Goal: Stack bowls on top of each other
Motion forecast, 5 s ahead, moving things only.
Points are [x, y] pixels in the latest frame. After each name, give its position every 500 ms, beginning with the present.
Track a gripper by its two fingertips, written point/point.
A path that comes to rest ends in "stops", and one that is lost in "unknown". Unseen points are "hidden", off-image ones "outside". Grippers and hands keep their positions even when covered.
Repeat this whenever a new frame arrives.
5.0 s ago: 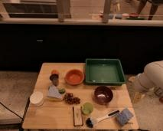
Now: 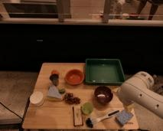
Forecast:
robot's right gripper: [130, 112]/[115, 93] [130, 113]/[114, 95] [130, 113]/[112, 96] [129, 113]/[111, 96] [124, 108]/[112, 98] [118, 104]/[114, 101] [119, 103]/[113, 98] [124, 105]/[107, 94] [123, 104]/[105, 95] [120, 103]/[103, 95] [120, 102]/[103, 95]

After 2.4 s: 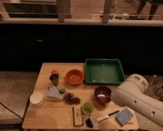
dark maroon bowl: [103, 95] [103, 95] [103, 95] [103, 95] [103, 95] [103, 95] [102, 94] [100, 92] [99, 90] [97, 89] [95, 87]
robot's right gripper: [120, 105]/[113, 100] [118, 103]/[114, 99] [123, 105]/[108, 95] [123, 104]/[105, 95] [121, 103]/[103, 95] [120, 102]/[103, 95] [118, 103]/[103, 96] [113, 101]/[108, 99] [113, 100]/[112, 100] [113, 100]/[112, 100] [110, 98]/[109, 98]

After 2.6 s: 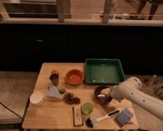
dark maroon bowl: [103, 95] [102, 94] [100, 92] [98, 90] [97, 88] [95, 86] [93, 85] [92, 83] [90, 81] [89, 79] [87, 77]
robot's right gripper: [120, 102]/[103, 95] [116, 103]/[104, 97] [113, 101]/[109, 99] [113, 100]/[112, 100] [113, 100]/[112, 100] [110, 98]/[108, 98] [106, 95]/[105, 94] [104, 91]/[103, 91] [103, 88]/[102, 88] [101, 85]/[100, 85] [97, 82]/[96, 82]

